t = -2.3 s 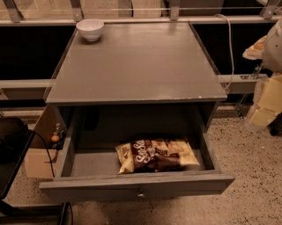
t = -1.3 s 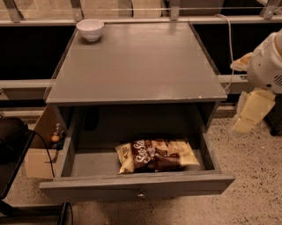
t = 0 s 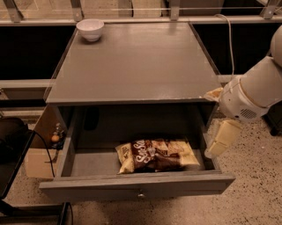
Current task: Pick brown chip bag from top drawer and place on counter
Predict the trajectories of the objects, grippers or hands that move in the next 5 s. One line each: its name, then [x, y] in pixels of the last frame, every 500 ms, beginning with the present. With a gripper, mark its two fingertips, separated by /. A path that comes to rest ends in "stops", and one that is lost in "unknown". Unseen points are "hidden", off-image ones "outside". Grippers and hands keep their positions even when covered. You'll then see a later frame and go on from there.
robot gripper: [204, 96]/[207, 155] [198, 108]/[199, 156] [191, 120]/[192, 157] [185, 129]/[185, 159] [179, 131]/[179, 161] [175, 133]/[174, 164] [171, 136]/[171, 166] [164, 139]/[163, 166] [162, 142]/[161, 168] [161, 145]/[161, 170] [160, 148]/[160, 171]

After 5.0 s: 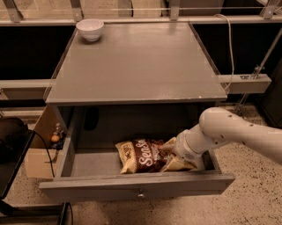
brown chip bag: [155, 156] [154, 155] [154, 155] [154, 154] [156, 154] [157, 151] [156, 146] [155, 141] [154, 127] [154, 109] [154, 90]
robot gripper: [160, 148]/[160, 171] [160, 148]/[160, 168] [161, 150]/[160, 165] [162, 150]/[161, 161] [165, 148]/[164, 158] [166, 144]/[165, 153] [164, 136]/[163, 145] [162, 130]/[161, 139] [162, 114]/[160, 124] [162, 94]/[160, 104] [162, 73]/[159, 85]

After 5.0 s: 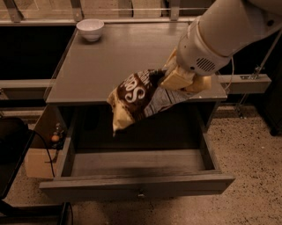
brown chip bag: [154, 90] [149, 72] [147, 65] [146, 65] [144, 63] [140, 60] [139, 60] [140, 62] [140, 66] stops
robot gripper: [162, 73]/[159, 85] [157, 57]/[156, 68] [156, 51]/[154, 62] [155, 51]/[153, 61] [152, 49]/[150, 59] [149, 47]/[147, 57] [148, 46]/[146, 56] [149, 49]/[147, 58] [150, 54]/[148, 63] [150, 54]/[148, 64] [150, 52]/[145, 68]

